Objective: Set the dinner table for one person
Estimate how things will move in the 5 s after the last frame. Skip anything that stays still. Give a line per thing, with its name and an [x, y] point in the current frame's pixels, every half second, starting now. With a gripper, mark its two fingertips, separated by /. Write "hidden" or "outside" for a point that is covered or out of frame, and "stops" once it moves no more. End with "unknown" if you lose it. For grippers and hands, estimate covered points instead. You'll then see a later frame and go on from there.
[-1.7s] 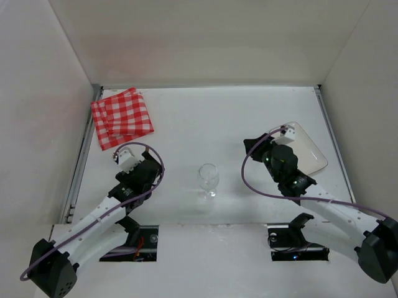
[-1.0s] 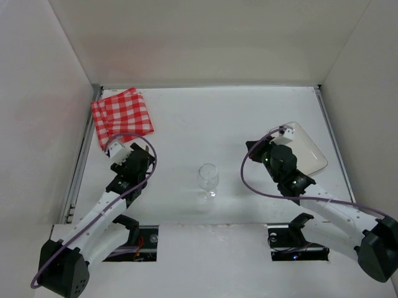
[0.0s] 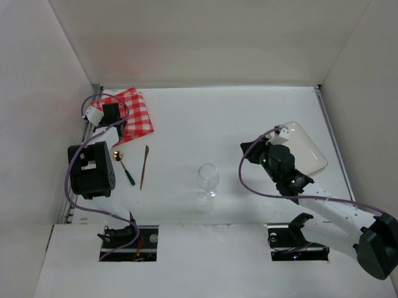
red checkered cloth: [122, 118] [140, 115] [159, 112] [167, 110] [167, 110] [167, 110] [168, 111] [183, 110] [203, 111] [210, 116] [210, 117]
robot's left gripper: [114, 134]/[119, 126] [132, 100]/[133, 99] [202, 95]/[207, 96] [172, 96]/[184, 96] [153, 127]/[163, 122] [136, 144]/[144, 136] [128, 150]/[134, 142] [137, 133]/[143, 127] [158, 119]/[165, 114] [158, 132]/[165, 126] [156, 131]/[163, 125]
robot's right gripper: [242, 144]/[245, 145] [239, 146]/[242, 147] [239, 144]/[242, 145] [231, 145]/[241, 148] [222, 121]/[230, 128] [215, 107]/[220, 114] [211, 111]/[211, 111] [223, 119]/[223, 119] [243, 133]/[243, 133] [249, 138]/[249, 138] [249, 135]/[252, 143]

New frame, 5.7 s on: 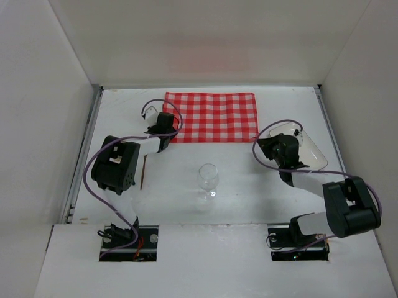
white rectangular plate: [298, 149] [298, 149] [298, 149] [299, 145] [300, 141] [300, 137] [301, 141] [280, 129] [239, 109] [218, 109] [208, 106]
robot's left gripper: [167, 135]/[172, 131] [167, 127]/[175, 121] [172, 146]/[181, 142] [168, 146]/[178, 142] [169, 147]/[179, 143] [169, 147]/[179, 143] [169, 147]/[178, 143] [167, 147]/[176, 142] [159, 148]/[168, 143] stops
robot's right gripper: [258, 140]/[259, 141] [275, 140]/[278, 147] [279, 151]/[281, 160] [286, 151]/[286, 160] [300, 150]/[299, 156] [301, 152]/[301, 152] [302, 155]/[302, 156] [288, 143]/[288, 144] [243, 119]/[243, 120] [217, 119]/[217, 120] [211, 116]/[211, 117]

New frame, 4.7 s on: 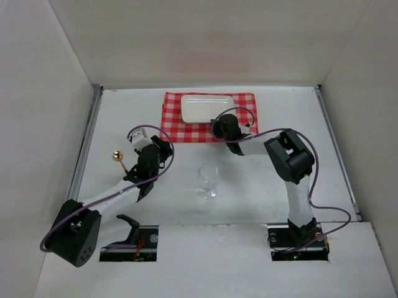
clear wine glass: [208, 180] [208, 180] [208, 180] [208, 180] [208, 180] [208, 180] [208, 180] [208, 180] [208, 180] [209, 179] [216, 163]
robot's right gripper: [213, 120]/[213, 121] [212, 119]/[212, 120] [211, 119]/[211, 120] [211, 120]/[210, 121] [211, 114]/[210, 122] [217, 121]/[217, 132] [247, 116]/[247, 116] [211, 154]/[219, 150] [208, 165]/[218, 158] [210, 164]/[214, 161] [224, 154]/[224, 154]

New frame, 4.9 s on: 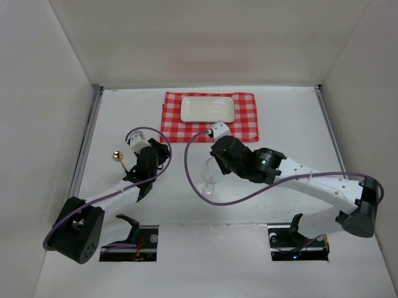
clear wine glass: [211, 175] [238, 101] [246, 97] [246, 90] [249, 90] [250, 87] stops
robot's left gripper: [158, 150]/[165, 145] [158, 150]/[166, 145] [160, 150]/[167, 145] [160, 149]/[167, 145] [160, 149]/[167, 145] [161, 150]/[168, 145] [160, 150]/[168, 145] [161, 150]/[168, 145] [158, 148]/[162, 147] [140, 165]/[150, 160] [139, 171]/[146, 168]
robot's right gripper: [220, 159]/[220, 159] [255, 93]/[255, 93] [261, 85]/[261, 85] [261, 79]/[261, 79] [261, 82]/[261, 82] [261, 81]/[263, 80] [258, 77]/[268, 77] [257, 72]/[269, 73] [254, 88]/[256, 89] [236, 141]/[236, 141] [224, 154]/[225, 154]

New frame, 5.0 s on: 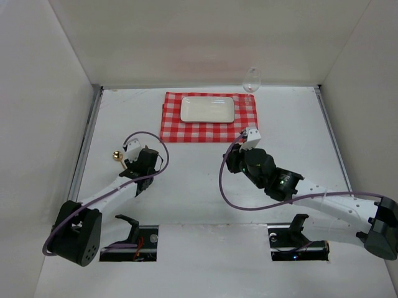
copper knife: [144, 167] hidden hidden hidden [210, 125] [236, 116] hidden hidden hidden hidden [240, 114]
robot's left gripper: [139, 171]/[146, 168] [142, 175]/[147, 172] [143, 175]/[146, 174] [155, 166]/[157, 165] [216, 134]/[218, 134] [239, 122]/[242, 122] [239, 123]/[241, 122] [236, 117]/[239, 116] [241, 119]/[243, 118] [239, 122]/[243, 121] [238, 121]/[247, 120]
robot's right gripper: [224, 154]/[225, 154] [223, 152]/[225, 152] [226, 149]/[228, 148] [234, 152]/[239, 151] [263, 147]/[267, 148] [272, 153]/[277, 155] [273, 155]/[278, 158] stops

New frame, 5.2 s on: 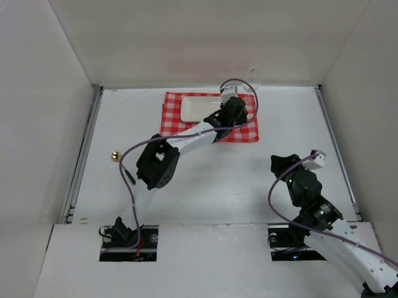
gold spoon with dark handle: [124, 168] [124, 168] hidden hidden hidden [168, 111] [172, 111] [172, 115] stops
robot's left gripper: [239, 116]/[245, 115] [161, 138]/[168, 135] [127, 181]/[134, 174] [131, 177]/[134, 175] [150, 144]/[153, 142] [168, 125]/[171, 125] [171, 121]/[174, 121] [169, 126]/[175, 125] [153, 119]/[170, 115] [135, 159]/[155, 147] [136, 185]/[153, 171]
robot's right gripper: [273, 156]/[277, 158] [254, 161]/[256, 162] [247, 162]/[248, 162] [246, 162]/[248, 163] [245, 162]/[248, 162] [245, 163]/[247, 164] [244, 163]/[247, 164] [244, 163]/[247, 164] [244, 163]/[247, 164] [247, 162]/[249, 163] [250, 162]/[256, 165]

